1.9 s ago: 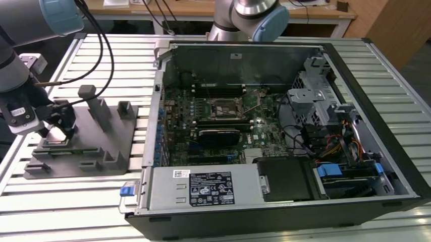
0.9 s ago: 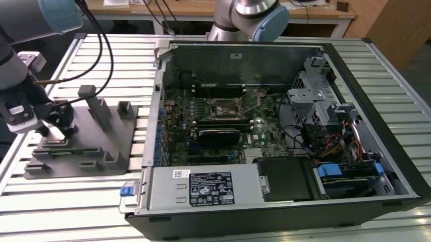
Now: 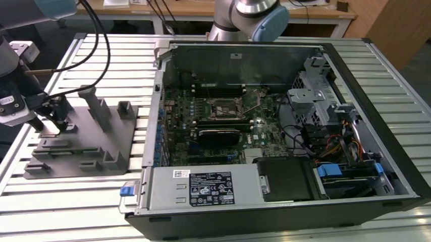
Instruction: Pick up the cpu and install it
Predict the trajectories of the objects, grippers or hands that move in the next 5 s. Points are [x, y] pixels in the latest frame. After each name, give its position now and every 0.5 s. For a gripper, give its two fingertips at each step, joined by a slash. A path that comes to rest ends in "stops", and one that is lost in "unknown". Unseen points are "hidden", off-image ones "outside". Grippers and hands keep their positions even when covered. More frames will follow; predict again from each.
silver CPU: [49, 128] [48, 127] [47, 126] [46, 124] [45, 123] [43, 121] [41, 118] [38, 116] [36, 114] [34, 112] [32, 109]
gripper: [67, 132]/[48, 132] [66, 131]/[47, 131] [66, 130]/[47, 130] [65, 129]/[46, 129] [64, 127]/[44, 128] [62, 125]/[42, 125] [60, 123]/[40, 123] [58, 121]/[38, 121] [56, 119]/[36, 119] [55, 117]/[34, 117] [53, 115]/[32, 115]

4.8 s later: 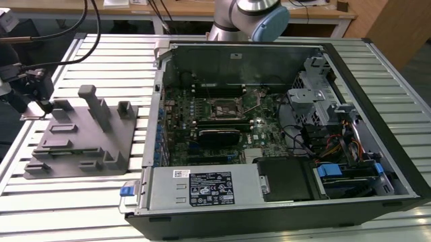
silver CPU: [33, 110] [31, 108] [28, 106] [24, 102] [21, 98] [18, 95] [15, 92] [12, 89] [9, 86] [6, 82] [3, 79]
gripper: [54, 115]/[33, 115] [52, 113]/[31, 113] [49, 110]/[28, 110] [46, 107]/[24, 107] [44, 104]/[21, 104] [41, 101]/[19, 101] [39, 98]/[16, 98] [37, 96]/[14, 96] [34, 93]/[11, 93] [32, 90]/[8, 90] [29, 86]/[4, 86]

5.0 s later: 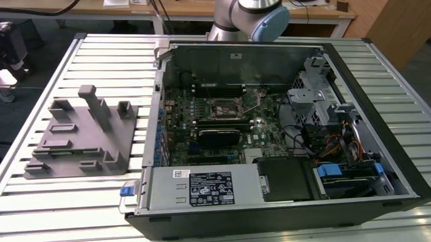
silver CPU: [3, 79] hidden hidden hidden hidden hidden hidden hidden hidden [1, 60] [3, 60]
gripper: [29, 86]/[4, 86] [26, 83]/[1, 83] [23, 79]/outside [19, 75]/outside [15, 70]/outside [15, 70]/outside [16, 70]/outside [19, 69]/outside [22, 69]/outside [25, 69]/outside [29, 69]/[3, 69]

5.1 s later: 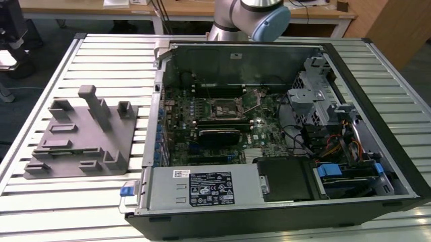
silver CPU: [4, 60] [7, 60] [11, 60] [14, 60] [18, 60] [23, 60] [29, 60] [35, 60] [40, 60] [45, 60] [49, 59]
gripper: [30, 69]/[4, 69] [33, 69]/[7, 69] [36, 69]/[10, 69] [40, 69]/[14, 69] [43, 69]/[17, 69] [47, 69]/[21, 69] [54, 69]/[28, 69] [60, 69]/[34, 69] [64, 69]/[39, 69] [68, 69]/[42, 68] [72, 68]/[47, 68]

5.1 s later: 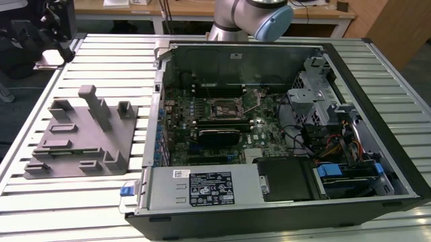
silver CPU: [50, 59] [56, 59] [62, 58] [67, 58] [72, 58] [76, 58] [80, 57] [83, 57] [88, 57] [95, 57] [101, 57]
gripper: [73, 68]/[48, 68] [79, 68]/[53, 68] [84, 67]/[59, 67] [89, 67]/[64, 67] [94, 66]/[69, 66] [97, 66]/[72, 66] [100, 66]/[75, 66] [103, 66]/[78, 66] [107, 66]/[82, 66] [113, 66]/[89, 65] [120, 65]/[96, 65]

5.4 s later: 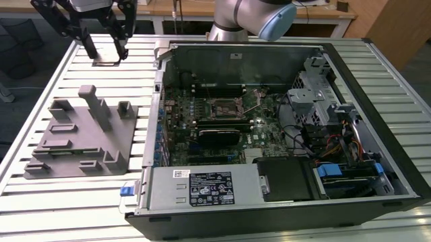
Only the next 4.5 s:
silver CPU: [106, 56] [112, 56] [117, 56] [123, 55] [129, 55] [136, 54] [143, 53] [150, 53] [155, 52] [160, 52]
gripper: [125, 65]/[101, 65] [130, 65]/[106, 65] [135, 65]/[111, 64] [140, 64]/[116, 64] [145, 64]/[121, 64] [151, 63]/[128, 63] [159, 62]/[136, 62] [165, 61]/[142, 61] [170, 61]/[147, 61] [175, 61]/[152, 61]

